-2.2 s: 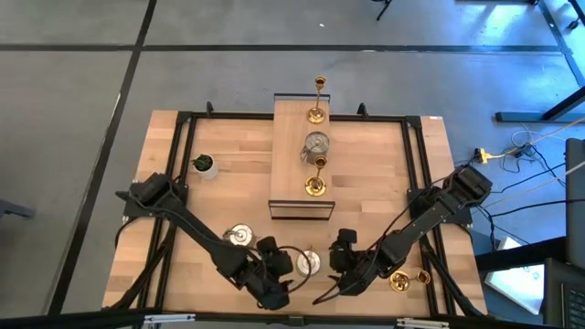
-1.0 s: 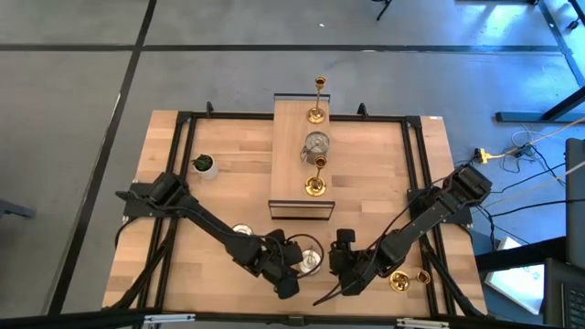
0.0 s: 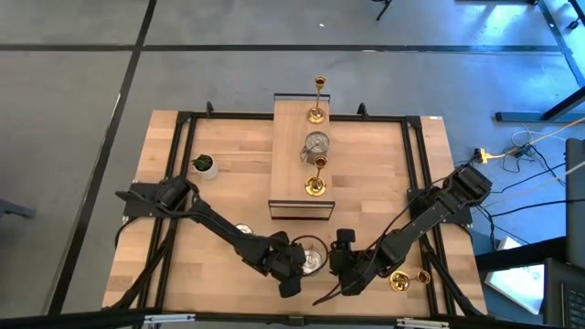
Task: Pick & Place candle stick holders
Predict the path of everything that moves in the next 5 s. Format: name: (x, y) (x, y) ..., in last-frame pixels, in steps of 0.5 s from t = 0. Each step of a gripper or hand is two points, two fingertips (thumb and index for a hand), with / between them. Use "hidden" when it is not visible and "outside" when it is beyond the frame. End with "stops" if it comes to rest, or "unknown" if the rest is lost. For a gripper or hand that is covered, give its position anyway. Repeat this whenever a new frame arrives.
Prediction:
glass jar candle holder: (309, 261) (309, 261) (309, 261) (311, 256) (313, 254) (311, 262) (309, 268) (309, 274) (310, 278) stops
robot's left gripper: (294, 253)/(300, 277) (295, 253)/(303, 276) (296, 253)/(304, 276) (299, 247)/(307, 271) (313, 236)/(318, 261) (312, 248)/(318, 273) (315, 261)/(320, 286) (313, 267)/(317, 292) (316, 270)/(323, 294) stops

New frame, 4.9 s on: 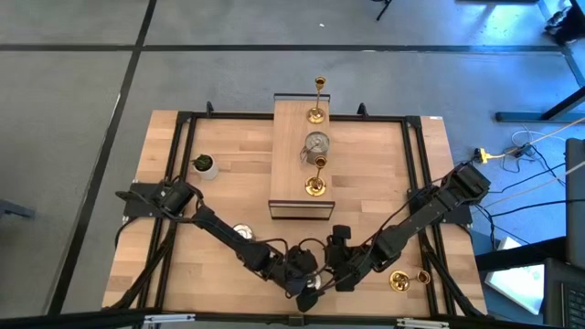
glass jar candle holder: (309, 280) (307, 279) (303, 278) (300, 278) (300, 276) (300, 275) (300, 266) (297, 250) (291, 212) (289, 172) (287, 137)
robot's left gripper: (317, 271)/(324, 293) (318, 263)/(323, 288) (306, 265)/(312, 291) (300, 264)/(305, 289) (300, 262)/(305, 286) (299, 262)/(305, 284) (301, 255)/(309, 278) (296, 244)/(304, 269) (289, 206)/(295, 232) (284, 149)/(290, 174) (287, 127)/(291, 147)
robot's right gripper: (324, 269)/(324, 249) (324, 268)/(324, 249) (324, 268)/(324, 249) (325, 268)/(324, 249) (325, 268)/(324, 249) (325, 268)/(324, 249) (324, 268)/(324, 249) (321, 272)/(320, 253) (317, 262)/(318, 242) (315, 255)/(319, 235) (315, 247)/(321, 228)

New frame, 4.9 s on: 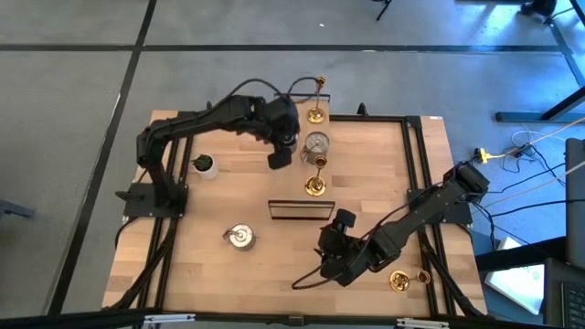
glass jar candle holder: (287, 140) (287, 128) (286, 117) stops
human hand: outside outside (244, 319)/(241, 312) (245, 311)/(241, 302) (251, 307)/(246, 299) (252, 307)/(246, 298) (253, 307)/(247, 298) (252, 306)/(245, 297) (248, 307)/(242, 298) (241, 311)/(235, 301) (227, 315)/(229, 304)
robot's left gripper: (286, 131)/(291, 152) (285, 112)/(291, 131) (286, 104)/(292, 123) (286, 106)/(291, 123) (287, 106)/(292, 123) (286, 104)/(291, 123) (287, 106)/(292, 125) (287, 106)/(292, 125) (285, 103)/(289, 122) (282, 101)/(287, 121) (281, 85)/(288, 106)
robot's right gripper: (315, 248)/(321, 229) (313, 240)/(321, 222) (310, 235)/(319, 217) (308, 233)/(318, 216) stops

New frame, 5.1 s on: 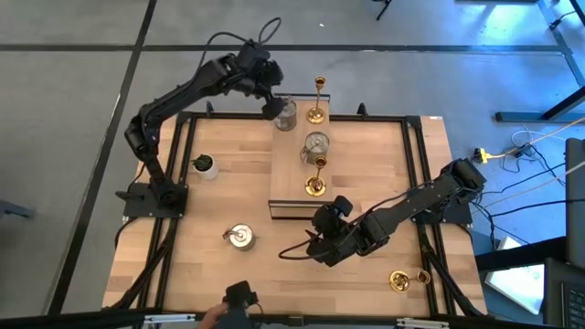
human hand: (224, 315)/(228, 304) outside outside outside outside outside outside outside outside (231, 318)/(213, 303) (229, 313)/(208, 301)
robot's left gripper: (280, 84)/(288, 104) (284, 112)/(284, 121) (266, 138)/(265, 153) (270, 138)/(271, 153) (279, 112)/(286, 125) (276, 97)/(288, 105) (277, 89)/(289, 97) (272, 76)/(282, 82) (277, 85)/(283, 86) stops
robot's right gripper: (306, 230)/(316, 213) (305, 235)/(315, 219) (303, 263)/(310, 246) (308, 254)/(316, 237) (346, 225)/(354, 208) (373, 198)/(377, 188) (388, 174)/(389, 171) (398, 144)/(399, 144) (396, 144)/(397, 144) (389, 158)/(389, 158) (386, 168)/(387, 169)

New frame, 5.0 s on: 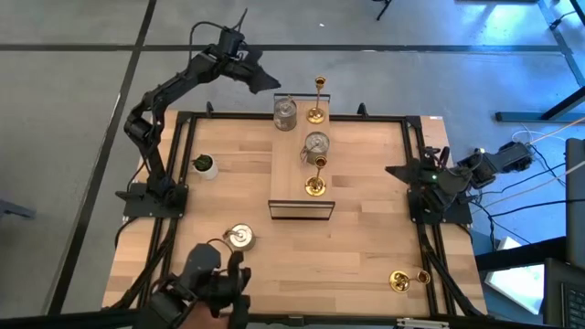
human hand: (229, 313)/(208, 301) (231, 313)/(217, 305) (237, 319)/(227, 311) (237, 323)/(228, 315) outside outside outside outside outside outside outside
robot's left gripper: (278, 83)/(280, 86) (279, 76)/(280, 87) (284, 79)/(286, 88) (282, 80)/(284, 84) (280, 82)/(280, 83) (280, 116)/(280, 116) (282, 147)/(282, 147) (276, 177)/(276, 177) (272, 200)/(272, 200) (262, 225)/(262, 225) (246, 244)/(246, 244)
robot's right gripper: (386, 168)/(387, 169) (385, 170)/(386, 171) (386, 168)/(387, 170) (385, 169)/(387, 170) (385, 170)/(386, 170) (384, 175)/(385, 174) (383, 180)/(385, 179) stops

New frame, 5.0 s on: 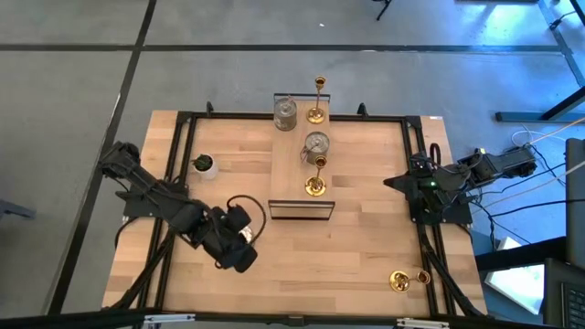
gold candlestick holder: (408, 280) (408, 280) (408, 280) (408, 280) (408, 280) (408, 280) (408, 280) (408, 280) (410, 281) (403, 280) (379, 276)
robot's left gripper: (246, 243)/(246, 243) (246, 264)/(246, 264) (269, 267)/(269, 267) (275, 260)/(275, 260) (275, 253)/(275, 253) (275, 254)/(275, 254) (275, 254)/(275, 254) (275, 254)/(275, 254) (276, 251)/(277, 251) (287, 252)/(287, 252) (299, 246)/(299, 246)
robot's right gripper: (383, 182)/(385, 181) (383, 186)/(384, 184) (387, 216)/(391, 211) (409, 247)/(418, 243) (410, 267)/(420, 261) (411, 284)/(421, 276) (408, 288)/(417, 279) (409, 286)/(414, 280) (411, 283)/(412, 282) (404, 282)/(405, 281) (381, 279)/(381, 278)

